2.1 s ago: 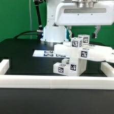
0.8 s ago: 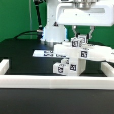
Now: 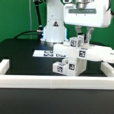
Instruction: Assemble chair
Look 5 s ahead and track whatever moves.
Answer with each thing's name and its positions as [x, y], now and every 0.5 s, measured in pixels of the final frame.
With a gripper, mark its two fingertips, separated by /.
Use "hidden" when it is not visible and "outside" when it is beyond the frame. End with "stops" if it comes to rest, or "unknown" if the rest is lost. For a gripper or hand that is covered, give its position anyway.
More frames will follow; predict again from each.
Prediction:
gripper: [81, 38]/[87, 39] [83, 38]/[86, 39] [81, 37]/[90, 40] [79, 38]/[95, 40] [78, 38]/[96, 39] [77, 39]/[95, 39] [78, 39]/[92, 38] [81, 39]/[89, 39] [81, 39]/[89, 39] [82, 38]/[89, 39] [83, 38]/[89, 39]

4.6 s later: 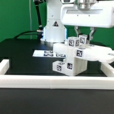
gripper: [82, 38]/[89, 39] [83, 38]/[89, 39] [81, 38]/[94, 40] [78, 39]/[96, 40] [77, 39]/[95, 39] [79, 39]/[91, 39] [81, 39]/[89, 39] [81, 39]/[89, 39] [81, 39]/[89, 40] [82, 39]/[89, 40] [82, 39]/[90, 40]

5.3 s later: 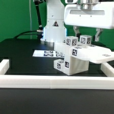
gripper: [80, 38]/[95, 40] [79, 39]/[97, 40] [78, 39]/[96, 40] [78, 40]/[94, 39] [82, 39]/[89, 39] [82, 39]/[90, 40] [82, 39]/[90, 40] [83, 39]/[90, 40] [84, 39]/[90, 40] [81, 38]/[96, 41] [80, 38]/[97, 40]

